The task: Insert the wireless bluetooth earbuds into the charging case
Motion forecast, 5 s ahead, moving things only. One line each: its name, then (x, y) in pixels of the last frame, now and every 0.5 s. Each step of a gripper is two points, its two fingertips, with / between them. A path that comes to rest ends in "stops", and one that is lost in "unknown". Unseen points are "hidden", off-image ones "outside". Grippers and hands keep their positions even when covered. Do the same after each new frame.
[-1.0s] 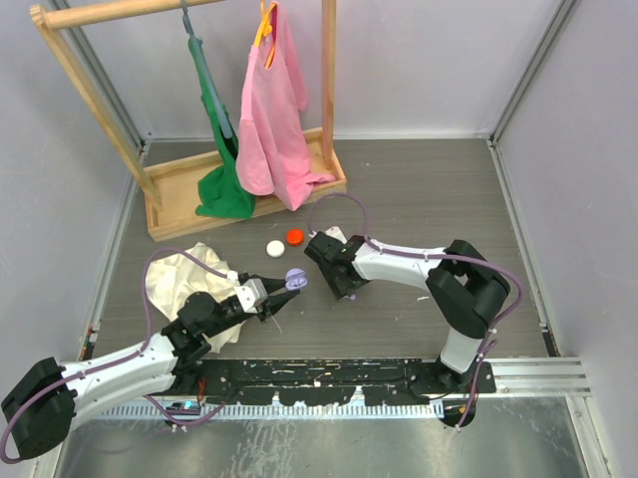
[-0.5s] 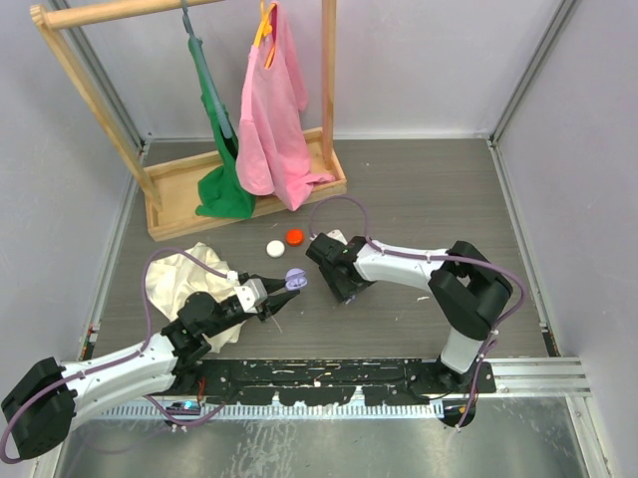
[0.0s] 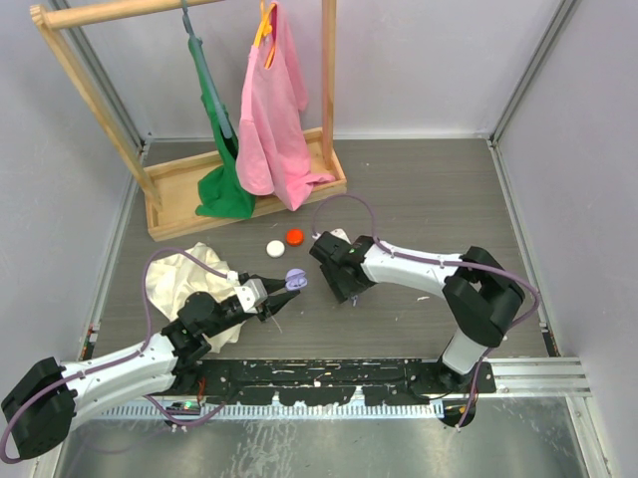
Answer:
purple earbud: (355, 300) (355, 300) (354, 300) (354, 301) (354, 301) hidden hidden (306, 275) hidden hidden hidden
robot's right gripper: (347, 297)/(367, 286) (346, 297)/(364, 293) (351, 295)/(364, 294) (351, 298)/(359, 297) (351, 297)/(357, 297) (341, 283)/(347, 281) (328, 265)/(334, 262) (307, 272)/(313, 267) (291, 275)/(296, 270) stops

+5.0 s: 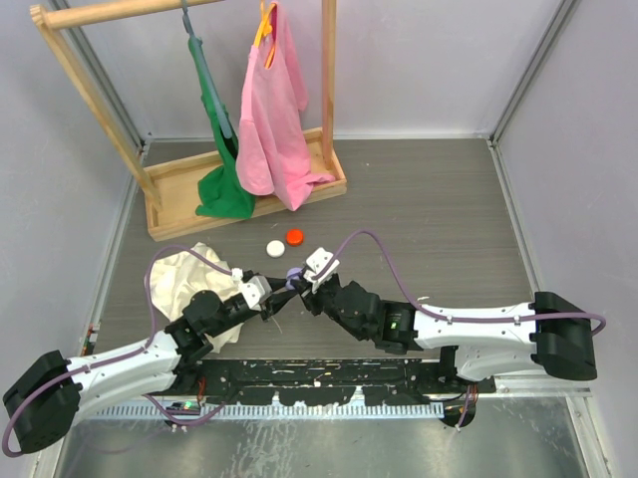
purple charging case: (295, 278) (295, 278) (299, 284) (301, 288) (302, 288) (303, 289) (306, 280) (307, 267) (298, 269) (295, 260) (294, 261)
robot's left gripper: (294, 279)/(298, 287) (294, 279)/(298, 287) (298, 285)/(301, 292) (301, 290)/(304, 297) (302, 289)/(305, 297) (302, 287)/(306, 294) (304, 285)/(307, 292) (304, 268)/(309, 272) (293, 277)/(299, 277) (294, 264)/(302, 260) (290, 266)/(303, 254)
robot's right gripper: (292, 279)/(298, 274) (289, 289)/(305, 273) (297, 277)/(316, 254) (296, 285)/(306, 264) (293, 298)/(298, 278) (298, 298)/(302, 278) (304, 286)/(315, 265) (341, 277)/(366, 263) (360, 269)/(387, 259) stops

